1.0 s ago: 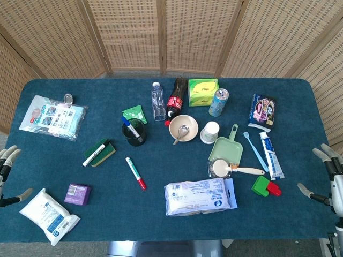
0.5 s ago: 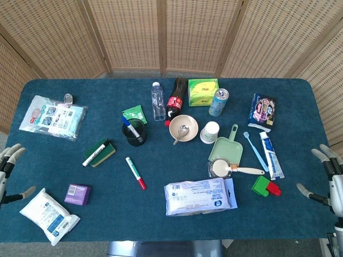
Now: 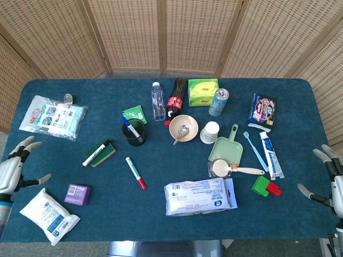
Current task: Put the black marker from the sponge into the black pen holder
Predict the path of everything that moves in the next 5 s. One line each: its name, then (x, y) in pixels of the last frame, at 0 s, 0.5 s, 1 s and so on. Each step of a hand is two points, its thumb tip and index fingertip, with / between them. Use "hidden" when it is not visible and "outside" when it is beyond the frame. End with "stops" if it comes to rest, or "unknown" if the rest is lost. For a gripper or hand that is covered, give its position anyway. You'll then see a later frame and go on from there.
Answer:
black-capped white marker: (96, 153) (96, 153) (96, 153) (96, 153) (96, 153) (96, 153) (96, 153) (96, 153) (97, 153) (95, 151) (97, 142)
left robot hand: (50, 175)/(41, 143) (73, 164)/(66, 137) (91, 162)/(84, 143) (96, 161)/(89, 148) (94, 157)/(88, 147) (97, 156)/(92, 147) (101, 156)/(96, 147) (101, 154)/(99, 148) (100, 154)/(97, 149) (97, 152)/(95, 147) (99, 144)/(98, 138)
right robot hand: (299, 185)/(314, 150) (299, 185)/(314, 150) (301, 184)/(318, 150) (303, 184)/(320, 149) (303, 184)/(320, 149) (303, 184)/(321, 149) (304, 183)/(323, 149) stops

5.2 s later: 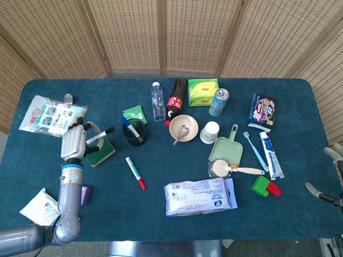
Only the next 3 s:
black-capped white marker: (99, 137) (110, 117) (132, 119) (138, 124) (141, 127) (139, 130) (138, 131)
left robot hand: (101, 139)/(100, 133) (113, 119)/(111, 114) (134, 122)/(132, 116) (140, 126)/(139, 121) (142, 129)/(141, 123) (141, 131)/(139, 116) (141, 133)/(136, 106)

